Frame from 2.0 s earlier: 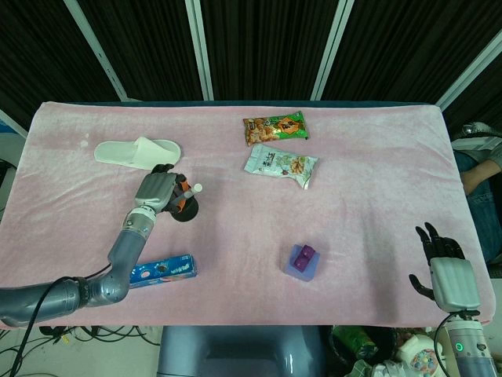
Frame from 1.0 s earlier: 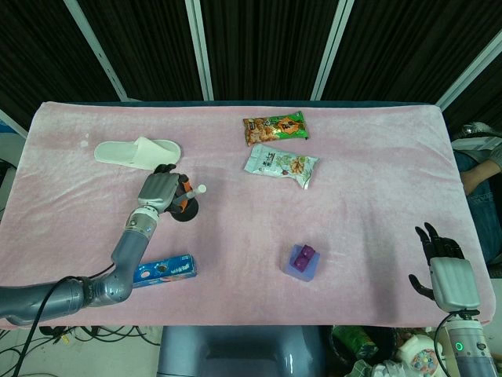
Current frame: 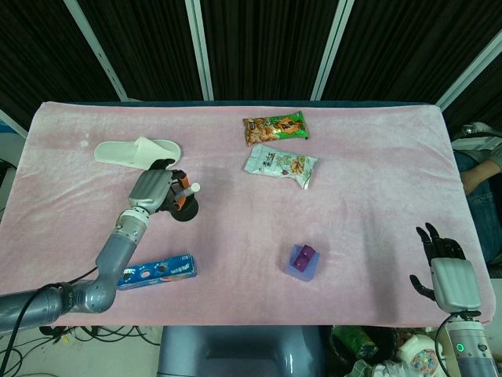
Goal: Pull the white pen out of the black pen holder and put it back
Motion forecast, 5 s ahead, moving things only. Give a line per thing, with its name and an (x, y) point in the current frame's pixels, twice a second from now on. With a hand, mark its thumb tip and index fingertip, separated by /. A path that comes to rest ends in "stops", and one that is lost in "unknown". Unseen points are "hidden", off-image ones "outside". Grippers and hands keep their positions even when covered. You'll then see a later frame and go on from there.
white pen with translucent barrel: (186, 192) (196, 188) (212, 196) (225, 197) (218, 203) (213, 208) (220, 202) (215, 191) (210, 191) (219, 194) (221, 188)
left robot hand: (184, 197)/(187, 188) (192, 193)/(195, 183) (212, 200)/(217, 190) (225, 204)/(230, 196) (219, 210)/(223, 201) (209, 208)/(214, 199) (219, 205)/(224, 196) (215, 197)/(219, 189) (211, 197)/(214, 188) (219, 198)/(223, 189) (220, 194)/(224, 184)

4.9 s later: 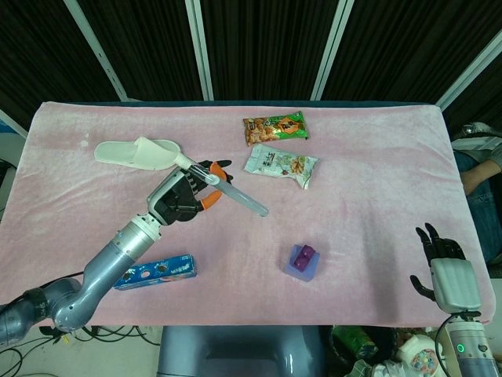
white pen with translucent barrel: (221, 185) (220, 199) (218, 205) (185, 189) (169, 189) (170, 189) (173, 192) (177, 194) (182, 196) (186, 197) (186, 196)
left robot hand: (220, 191)/(224, 181) (219, 205)/(223, 196) (218, 210)/(222, 201) (186, 194)/(189, 185) (170, 194)/(173, 185) (168, 193)/(170, 184) (170, 196)/(173, 187) (175, 199)/(177, 189) (179, 200)/(182, 191) stops

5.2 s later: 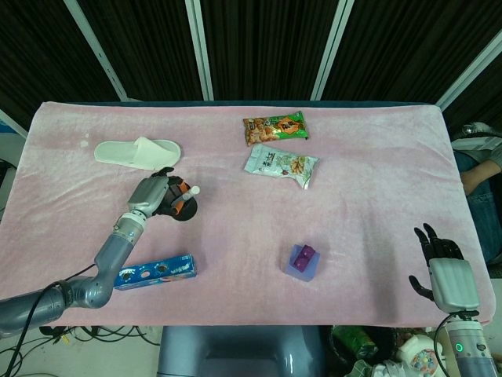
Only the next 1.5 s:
left robot hand: (182, 200)/(186, 192) (180, 202)/(187, 189) (167, 187)/(176, 167) (84, 219)/(86, 181)

